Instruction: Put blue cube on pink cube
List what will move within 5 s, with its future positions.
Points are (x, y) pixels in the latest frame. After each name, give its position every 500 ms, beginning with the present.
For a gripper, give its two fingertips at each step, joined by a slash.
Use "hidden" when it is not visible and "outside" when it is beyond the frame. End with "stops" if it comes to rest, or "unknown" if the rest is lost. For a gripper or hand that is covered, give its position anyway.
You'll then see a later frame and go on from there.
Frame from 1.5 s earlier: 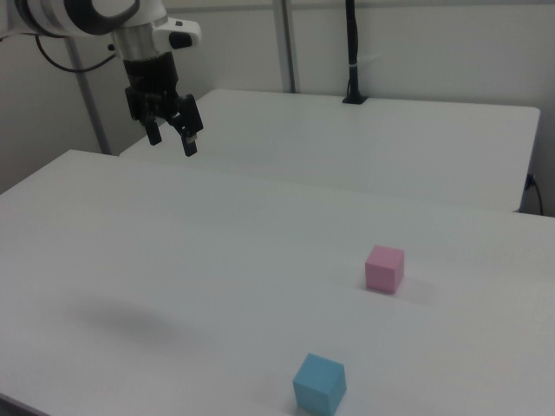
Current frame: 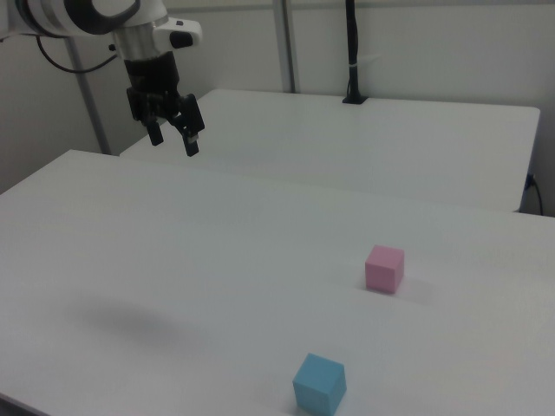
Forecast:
blue cube: (319, 385) (319, 385) (319, 385) (319, 385) (319, 385) (319, 385) (320, 386) (317, 375) (305, 320) (293, 265) (300, 233)
gripper: (193, 154)/(161, 145) (202, 155)/(170, 145) (295, 210)/(248, 197) (353, 275)/(293, 260) (356, 340)/(302, 327) (338, 369)/(289, 352) (349, 386)/(301, 370) (341, 395)/(309, 385) (344, 355)/(310, 345) (311, 251)/(275, 242) (314, 235)/(279, 228)

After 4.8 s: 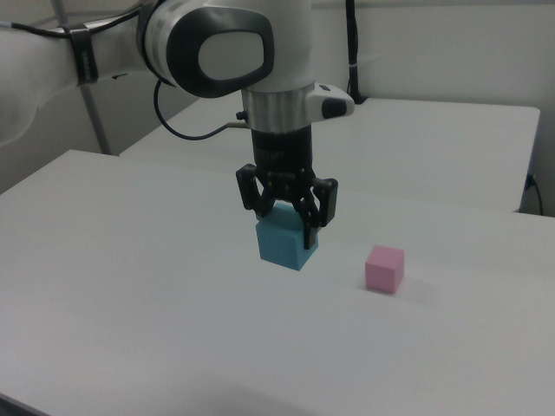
blue cube: (287, 237) (315, 229) (342, 222) (361, 234) (372, 241) (378, 243) stops
gripper: (309, 247)/(273, 238) (328, 226)/(295, 220) (361, 230)/(331, 225) (379, 241)/(351, 237) (391, 246)/(362, 242) (395, 248)/(367, 245) (399, 246)/(368, 243) (406, 244)/(366, 240) (400, 201)/(357, 199) (296, 141)/(259, 136) (212, 145)/(176, 141)

